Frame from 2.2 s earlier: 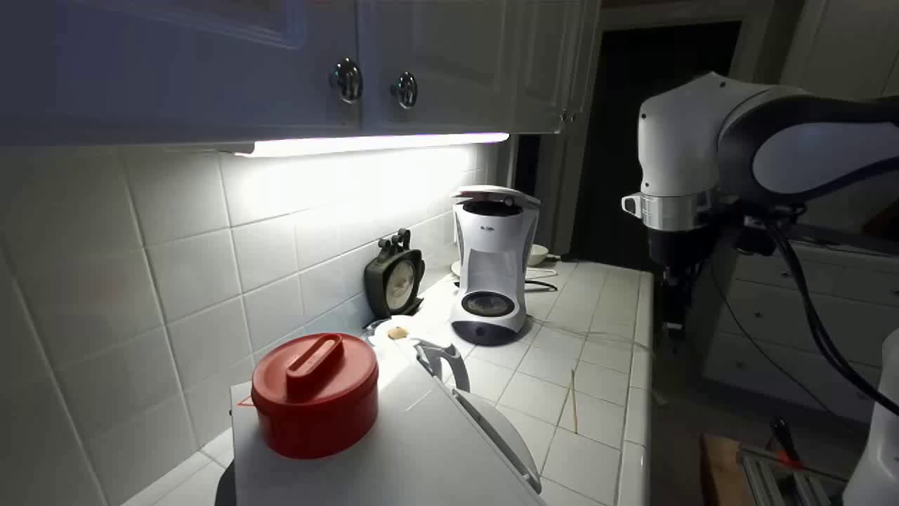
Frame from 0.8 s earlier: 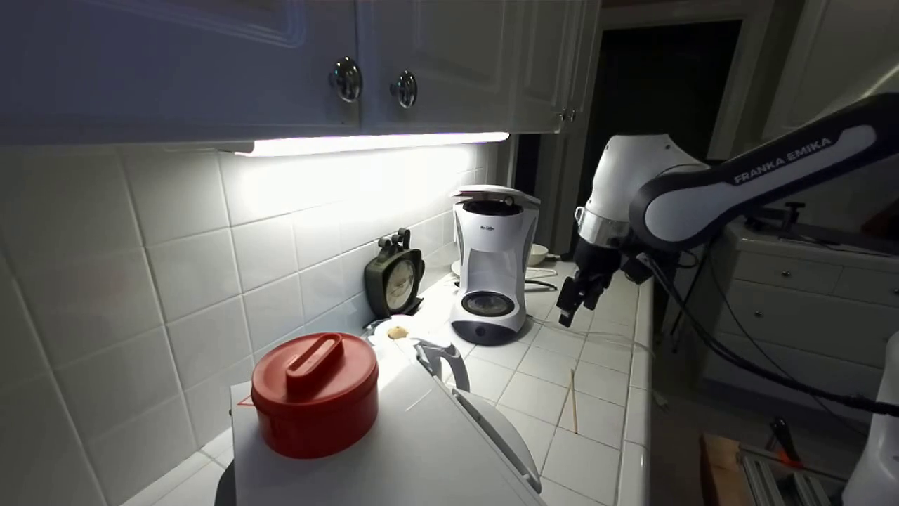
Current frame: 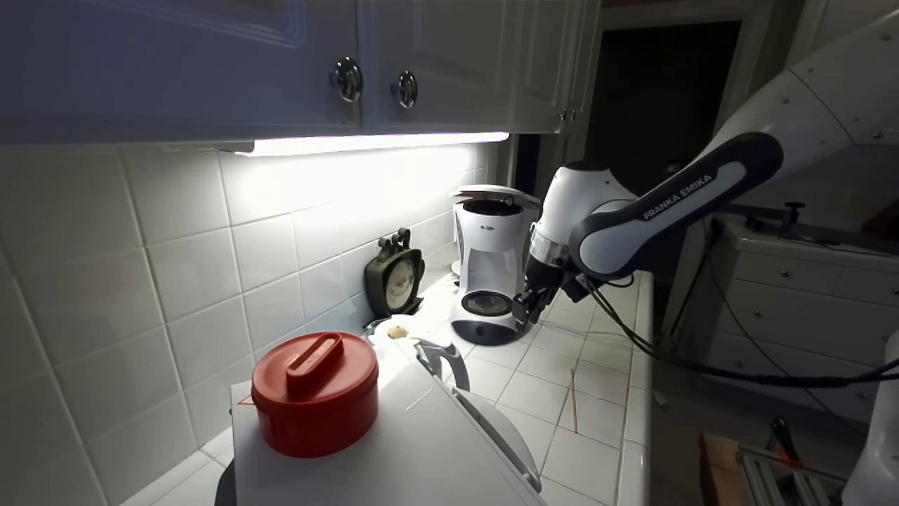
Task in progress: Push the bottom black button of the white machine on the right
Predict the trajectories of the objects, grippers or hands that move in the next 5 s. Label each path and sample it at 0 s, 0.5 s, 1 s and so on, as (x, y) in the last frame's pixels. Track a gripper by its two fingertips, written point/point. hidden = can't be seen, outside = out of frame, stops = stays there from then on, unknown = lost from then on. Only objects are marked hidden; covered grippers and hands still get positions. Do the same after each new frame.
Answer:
gripper: (532, 320)/(520, 329) (506, 321)/(505, 321) (498, 322)/(497, 322) (492, 324)/(491, 324) (491, 331)/(491, 332) (481, 328)/(481, 328) stops

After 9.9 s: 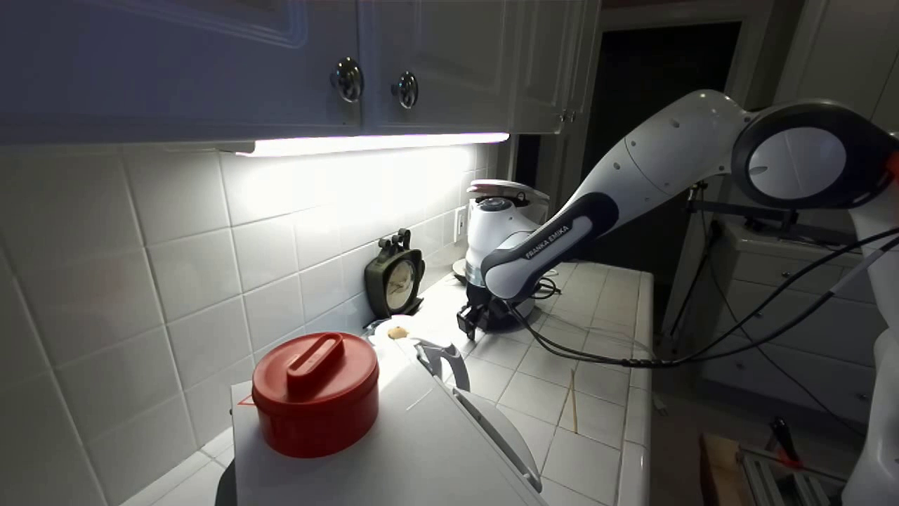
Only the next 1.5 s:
gripper: (483, 328)/(471, 337) (483, 313)/(460, 330) (497, 304)/(469, 319) (519, 299)/(485, 310)

